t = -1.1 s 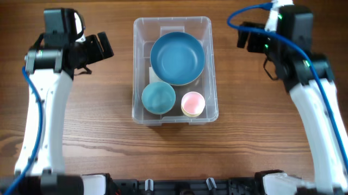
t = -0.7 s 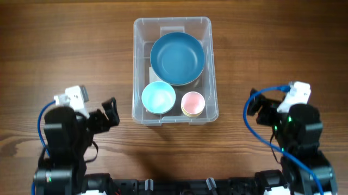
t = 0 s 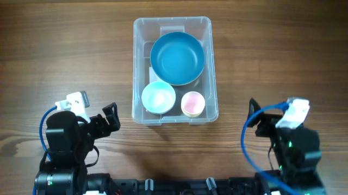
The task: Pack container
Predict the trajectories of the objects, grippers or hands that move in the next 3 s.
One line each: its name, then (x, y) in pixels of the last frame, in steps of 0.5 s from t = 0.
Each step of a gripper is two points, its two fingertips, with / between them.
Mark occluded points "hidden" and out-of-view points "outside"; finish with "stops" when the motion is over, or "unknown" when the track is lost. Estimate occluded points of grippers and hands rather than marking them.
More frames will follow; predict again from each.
robot's left gripper: (86, 112)/(114, 105) (86, 112)/(114, 105) (86, 112)/(114, 105) (89, 112)/(116, 110) (91, 103)/(120, 105) (96, 102)/(125, 106) (96, 102)/(125, 106)
robot's right gripper: (253, 100)/(282, 102) (240, 102)/(270, 96) (235, 105)/(264, 97) stops

